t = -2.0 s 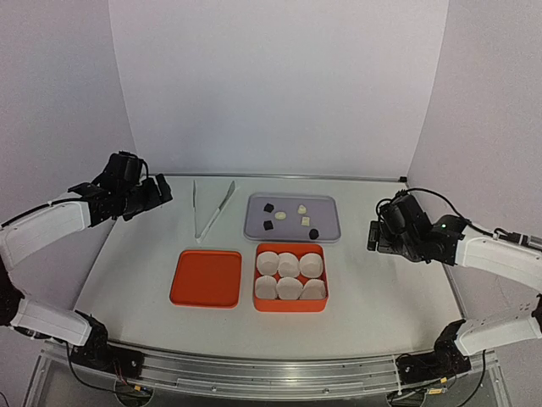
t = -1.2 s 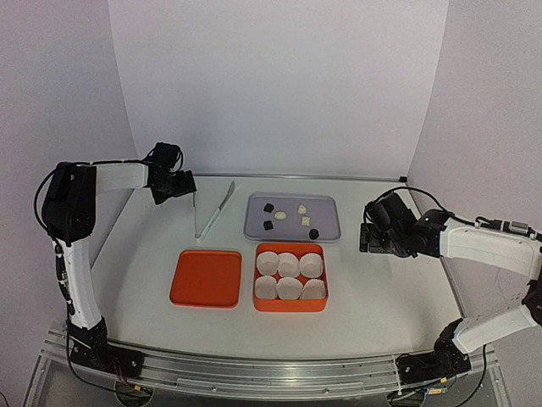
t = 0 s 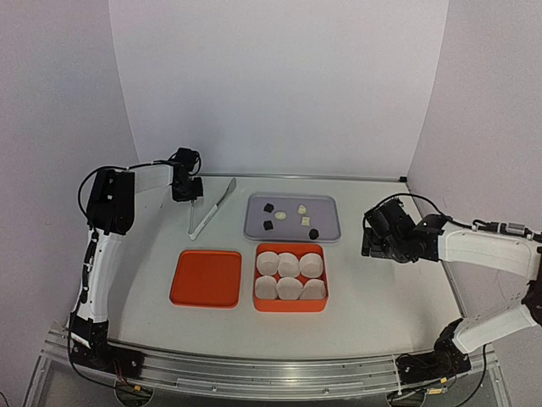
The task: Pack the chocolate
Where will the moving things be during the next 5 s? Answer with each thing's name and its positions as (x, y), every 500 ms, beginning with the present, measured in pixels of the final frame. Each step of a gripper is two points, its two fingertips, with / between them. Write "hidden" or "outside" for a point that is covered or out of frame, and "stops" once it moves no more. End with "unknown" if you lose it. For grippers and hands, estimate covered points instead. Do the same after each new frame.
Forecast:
metal tongs with white handle: (205, 209) (200, 151) (207, 141) (209, 141) (212, 145) (216, 150) (217, 153) (226, 153) (256, 149) (316, 192) (336, 207)
robot's left gripper: (193, 197)/(194, 197) (198, 135)/(198, 135) (212, 127)/(212, 127) (216, 126)/(216, 125) (221, 136)/(221, 136) (223, 140)/(223, 139) (223, 140)/(223, 140) (228, 149)/(228, 141) (216, 165)/(226, 143) (177, 181)/(201, 162) (170, 190)/(199, 177)
robot's right gripper: (369, 241)/(403, 244) (306, 211)/(331, 215) (236, 206)/(242, 203) (219, 200)/(224, 199) (211, 188)/(214, 189) (207, 184)/(210, 189) (206, 182)/(209, 188) (214, 177)/(216, 183) (244, 164)/(247, 172) (312, 206)/(325, 207) (339, 224)/(353, 220)

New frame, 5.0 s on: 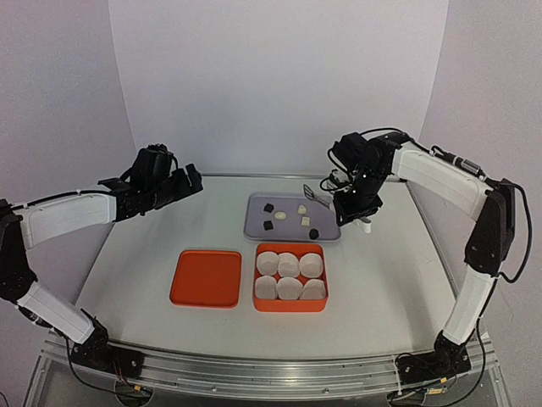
metal tongs with white handle: (337, 208) (326, 206) (322, 211) (321, 214) (320, 215) (322, 218) (322, 218) (323, 216) (330, 220) (338, 230) (346, 261)
tapered white chocolate: (302, 209) (302, 209) (302, 209) (302, 209) (302, 209) (302, 209) (302, 210) (302, 210) (303, 210) (305, 215) (313, 250)
robot's left gripper: (169, 191)/(199, 178) (161, 201)/(189, 188) (162, 204)/(189, 191) (163, 206)/(190, 192) (163, 206)/(190, 192) (163, 207)/(190, 193) (163, 208)/(190, 193) (164, 208)/(191, 193) (166, 208)/(192, 193) stops
robot's right gripper: (339, 224)/(353, 219) (328, 221)/(341, 217) (325, 227)/(337, 224) (324, 230)/(335, 227) (324, 232)/(333, 230) (327, 234)/(335, 231) (328, 234)/(335, 231) (328, 232)/(335, 229) (335, 228)/(342, 225) (345, 248)/(352, 244) (352, 280)/(361, 275)

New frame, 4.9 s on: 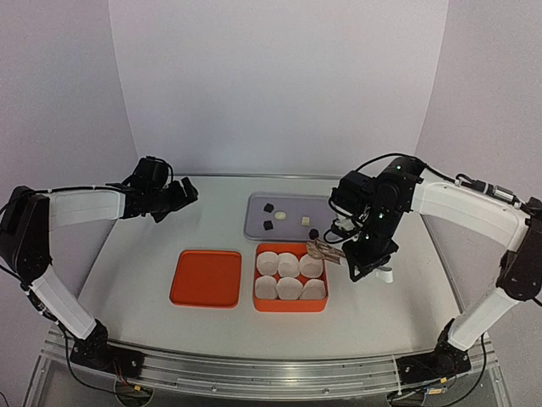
metal tongs with white handle: (347, 260) (336, 266) (336, 266) (335, 269) (335, 269) (335, 269) (335, 268) (337, 249) (319, 212) (316, 219) (314, 226)
tapered white chocolate: (314, 248) (306, 259) (307, 258) (308, 261) (308, 262) (309, 263) (312, 266) stops
robot's right gripper: (353, 278)/(361, 274) (343, 284)/(351, 279) (343, 283)/(352, 278) (343, 285)/(351, 280) (343, 286)/(351, 281) (341, 286)/(351, 280) (341, 285)/(351, 279) (344, 262)/(354, 256) (320, 228)/(331, 225) (313, 237)/(325, 236) (313, 243)/(323, 242)

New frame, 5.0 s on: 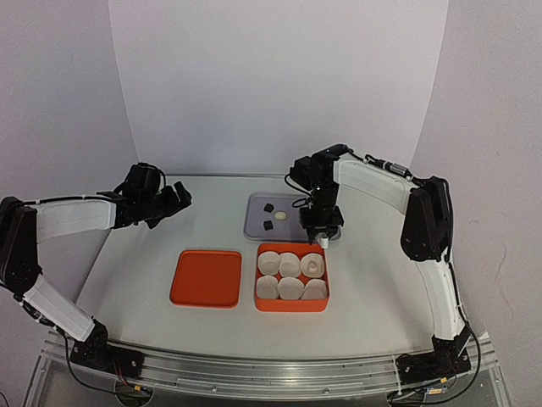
metal tongs with white handle: (314, 226) (315, 226) (322, 224) (319, 242) (316, 260) (313, 265) (313, 269) (310, 271) (309, 271) (310, 267) (315, 245)
robot's left gripper: (163, 212)/(189, 196) (163, 217)/(188, 201) (162, 217)/(188, 202) (162, 217)/(188, 201) (159, 218)/(185, 202) (158, 216)/(184, 200) (157, 217)/(183, 201) (154, 218)/(180, 202) stops
robot's right gripper: (312, 243)/(323, 242) (313, 243)/(322, 243) (323, 238)/(332, 236) (314, 264)/(322, 262) (317, 285)/(325, 282) (316, 284)/(325, 281) (315, 287)/(323, 284) (313, 288)/(322, 285) (310, 288)/(320, 286) (310, 286)/(322, 283) (312, 262)/(323, 259)

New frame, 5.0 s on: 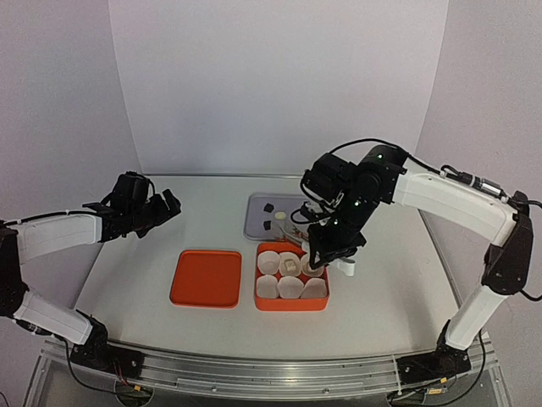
metal tongs with white handle: (315, 248) (315, 201) (320, 205) (316, 210) (315, 214) (314, 219) (315, 218) (321, 206) (316, 207) (310, 226) (303, 256)
oval white chocolate: (280, 215) (280, 215) (280, 215) (280, 215) (280, 215) (280, 215) (282, 214) (290, 201) (288, 192) hidden hidden
robot's left gripper: (152, 220)/(178, 203) (151, 218)/(177, 202) (144, 216)/(171, 199) (145, 219)/(172, 203) (146, 220)/(174, 204) (146, 219)/(174, 202) (145, 216)/(173, 200) (144, 215)/(172, 199) (147, 212)/(175, 197) (157, 201)/(185, 189) (158, 199)/(186, 187)
robot's right gripper: (313, 265)/(324, 262) (323, 216)/(329, 213) (331, 219)/(334, 214) (330, 223)/(333, 217) (329, 226)/(333, 220) (328, 230)/(330, 225) (331, 232)/(333, 227) (332, 215)/(335, 210) (321, 222)/(328, 219) (308, 248)/(317, 246) (296, 277)/(306, 274)

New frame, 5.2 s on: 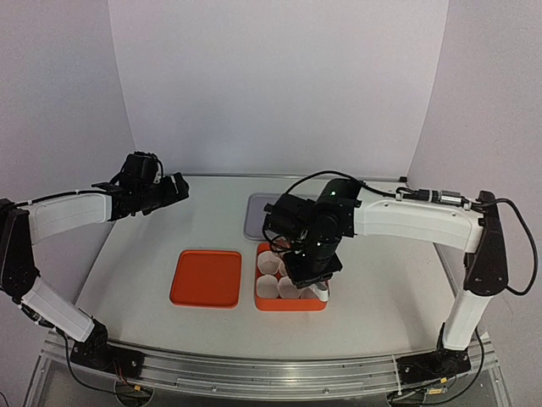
metal tongs with white handle: (300, 268) (289, 272) (287, 273) (285, 277) (284, 277) (284, 276) (296, 260) (316, 233) (340, 218) (339, 228) (335, 227)
robot's right gripper: (298, 285)/(308, 283) (287, 289)/(296, 287) (286, 291)/(295, 288) (285, 295)/(294, 293) (283, 296)/(294, 293) (283, 296)/(294, 292) (288, 289)/(300, 286) (317, 246)/(328, 244) (343, 236)/(353, 234) (339, 244)/(350, 241) (338, 243)/(348, 240)

